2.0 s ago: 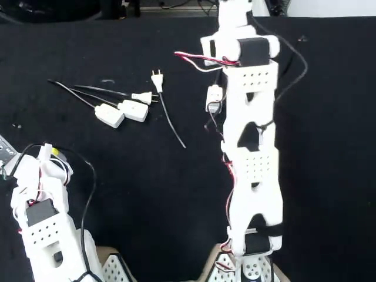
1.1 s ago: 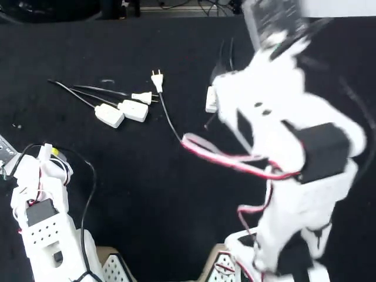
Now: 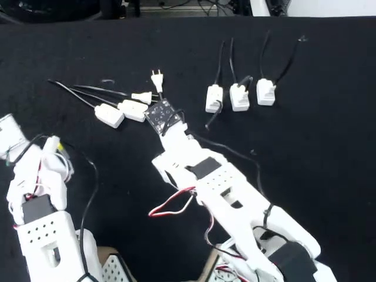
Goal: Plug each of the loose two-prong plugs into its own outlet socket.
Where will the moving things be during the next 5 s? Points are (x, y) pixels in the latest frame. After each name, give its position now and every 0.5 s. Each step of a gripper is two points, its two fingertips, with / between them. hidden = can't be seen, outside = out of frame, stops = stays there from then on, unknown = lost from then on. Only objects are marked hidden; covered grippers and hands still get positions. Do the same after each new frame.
white outlet socket with black cord: (103, 112) (103, 112) (103, 112) (103, 112) (103, 112) (104, 109) (102, 113) (100, 132) (98, 151) stops
left gripper: (66, 155)/(59, 157) (69, 147)/(60, 149) (69, 139)/(55, 141) (95, 120)/(75, 122) (106, 107)/(86, 115) (109, 95)/(89, 110) (103, 101)/(91, 110) (102, 118)/(92, 124) (100, 135)/(92, 137) (116, 137)/(84, 138) (97, 154)/(63, 155)
right gripper: (174, 147)/(180, 143) (175, 150)/(181, 146) (175, 149)/(180, 146) (175, 149)/(180, 146) (182, 145)/(188, 141) stops

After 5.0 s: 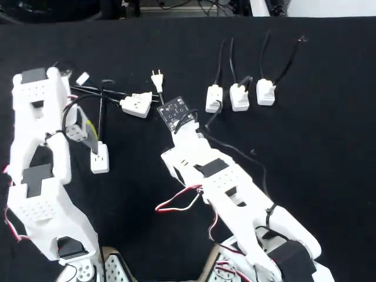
white outlet socket with black cord: (100, 150) (100, 150) (107, 150) (114, 150) (113, 150) (118, 150) (125, 150) (126, 150) (126, 150) (126, 152) (122, 160)
left gripper: (97, 154)/(63, 155) (97, 159)/(67, 161) (115, 157)/(85, 157) (132, 154)/(104, 153) (94, 147)/(64, 146) (110, 160)/(81, 158) (123, 158)/(96, 156) (121, 140)/(93, 139) (113, 136)/(85, 137) (112, 112)/(89, 119) (98, 131)/(82, 137)

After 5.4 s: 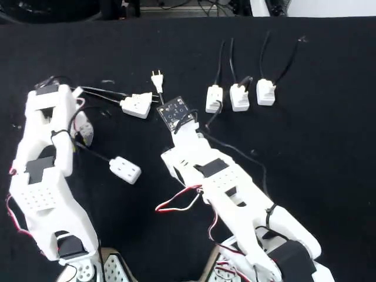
white outlet socket with black cord: (119, 167) (119, 171) (119, 169) (130, 176) (131, 175) (133, 175) (134, 173) (134, 170) (134, 167) stops
left gripper: (88, 147)/(75, 152) (90, 160)/(70, 167) (106, 165)/(84, 165) (122, 168)/(100, 170) (129, 173)/(108, 174) (137, 178)/(117, 179) (138, 179)/(120, 180) (132, 173)/(114, 176) (125, 167)/(108, 172) (120, 162)/(103, 168) (117, 157)/(99, 165)
right gripper: (182, 145)/(188, 141) (182, 145)/(188, 141) (182, 145)/(188, 141) (182, 145)/(188, 141) (190, 143)/(197, 140) (198, 142)/(205, 140) (203, 141)/(210, 139) (203, 141)/(210, 139) (203, 141)/(210, 139) (202, 141)/(209, 139) (198, 142)/(205, 140)

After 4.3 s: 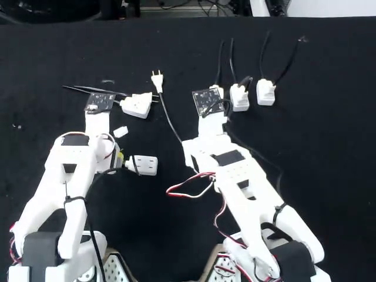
left gripper: (122, 164)/(105, 170) (119, 159)/(101, 166) (116, 154)/(97, 163) (109, 152)/(91, 163) (100, 154)/(83, 165) (92, 152)/(76, 163) (93, 151)/(77, 163) (97, 151)/(81, 163) stops
right gripper: (203, 141)/(210, 139) (199, 142)/(206, 140) (195, 142)/(203, 140) (185, 148)/(192, 145) (170, 157)/(178, 151) (153, 175)/(162, 164) (146, 175)/(156, 163) (152, 170)/(163, 157) (164, 163)/(176, 153) (170, 150)/(182, 142) (174, 139)/(186, 132)

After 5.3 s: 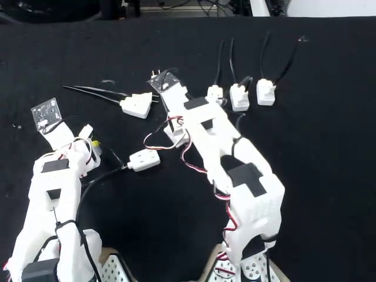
white two-prong plug with black cord: (163, 99) (186, 113) (197, 154) (202, 160) (204, 163) (201, 164) (198, 165) (203, 166) (215, 168) (220, 171) (226, 174)
right gripper: (175, 135)/(182, 132) (197, 146)/(203, 143) (216, 186)/(222, 182) (210, 176)/(216, 173) (203, 171)/(210, 167) (193, 172)/(205, 165) (192, 172)/(205, 165) (198, 169)/(209, 162) (207, 165)/(216, 158) (210, 167)/(218, 160) (213, 169)/(220, 162)

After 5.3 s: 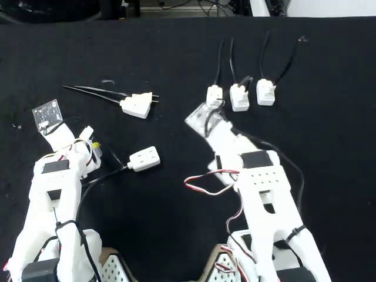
white two-prong plug with black cord: (229, 176) (228, 172) (226, 167) (225, 162) hidden (222, 202) (222, 200) (222, 198) stops
right gripper: (215, 170)/(222, 163) (213, 166)/(220, 159) (212, 162)/(218, 156) (210, 159)/(216, 153) (204, 184)/(208, 177) (203, 200)/(206, 192) (202, 200)/(205, 192) (203, 199)/(207, 191) stops

